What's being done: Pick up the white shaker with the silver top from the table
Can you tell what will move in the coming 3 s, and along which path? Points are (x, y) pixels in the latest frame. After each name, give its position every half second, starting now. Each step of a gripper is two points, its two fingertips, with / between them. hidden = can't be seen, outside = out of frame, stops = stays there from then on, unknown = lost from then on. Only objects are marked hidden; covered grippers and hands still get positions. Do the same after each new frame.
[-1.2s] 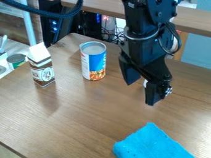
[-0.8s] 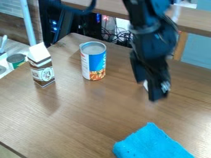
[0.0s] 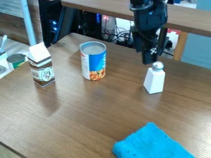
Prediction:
white shaker with silver top: (155, 79) (155, 79) (155, 79) (155, 79) (151, 78) (136, 61) (87, 59)
black robot gripper: (140, 51)/(147, 63) (147, 51)/(155, 63) (152, 59)/(160, 71) (152, 68)/(160, 79) (148, 68)/(156, 79) (126, 52)/(141, 60) (75, 54)/(95, 55)

